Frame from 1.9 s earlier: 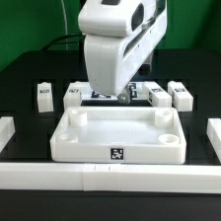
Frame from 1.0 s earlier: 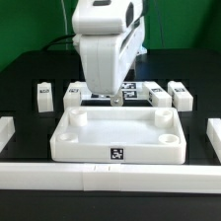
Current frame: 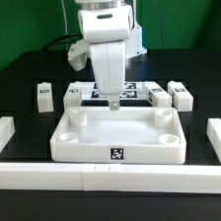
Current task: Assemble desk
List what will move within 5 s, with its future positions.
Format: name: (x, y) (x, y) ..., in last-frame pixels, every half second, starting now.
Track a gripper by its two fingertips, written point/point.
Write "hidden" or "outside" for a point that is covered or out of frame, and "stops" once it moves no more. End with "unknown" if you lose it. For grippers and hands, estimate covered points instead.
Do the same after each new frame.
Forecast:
white square tabletop: (119, 134) (119, 134) (119, 134) (120, 135) (126, 137) (134, 141) (148, 146) (152, 147) stops
gripper: (114, 107)/(113, 93) (111, 123)/(111, 106) (107, 120)/(108, 110) (107, 116)/(107, 114) (107, 116)/(107, 114) (117, 122)/(117, 120) (129, 126)/(129, 124) (132, 126)/(131, 124) (136, 126)/(136, 113) (147, 109)/(154, 94) (160, 107)/(172, 93)

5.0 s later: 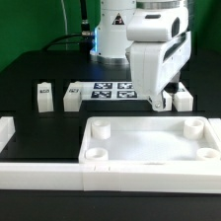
gripper: (160, 107)/(172, 93) (154, 106)/(176, 94) (160, 103)/(192, 95) (167, 94)/(203, 93) (183, 92)/(218, 92) (177, 92)/(211, 90) (173, 93)/(206, 90) (170, 93)/(202, 91) (170, 101)/(202, 99) (168, 104)/(199, 102) (174, 105)/(192, 104)

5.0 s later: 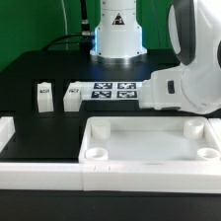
white table leg: hidden hidden (188, 74) (192, 75) (197, 75) (201, 76) (208, 78) (210, 65) (210, 71) (212, 79) (213, 92)
gripper: (174, 105)/(192, 104) (177, 105)/(190, 104) (183, 83)/(198, 81) (184, 75)/(200, 73) (190, 65)/(207, 63) (194, 67)/(212, 65) (202, 62)/outside (203, 42)/outside (202, 46)/outside (208, 53)/outside (212, 67)/outside

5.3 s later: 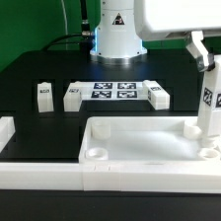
white table leg: (214, 100) (213, 109) (213, 111) (212, 116) (210, 118) stops
gripper: (211, 70)/outside (211, 79)/outside (211, 82)/outside (210, 89)/outside (209, 91)/outside (195, 91)/outside (195, 72)/outside (194, 82)/outside (195, 84)/outside (195, 89)/outside (193, 94)/outside

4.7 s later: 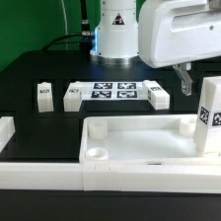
gripper: (195, 91)/outside (202, 93)/outside (204, 92)/outside (201, 91)/outside (202, 90)/outside (197, 89)/outside (193, 92)/outside (194, 95)/outside (197, 99)/outside (204, 99)/outside (205, 98)/outside

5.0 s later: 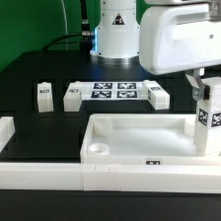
gripper: (205, 98)/outside (199, 98)/outside (198, 96)/(218, 99) (189, 95)/outside (189, 98)/outside (194, 101)/outside (202, 101)/outside (205, 100)/outside (199, 99)/outside (200, 98)/(219, 101) (201, 97)/outside

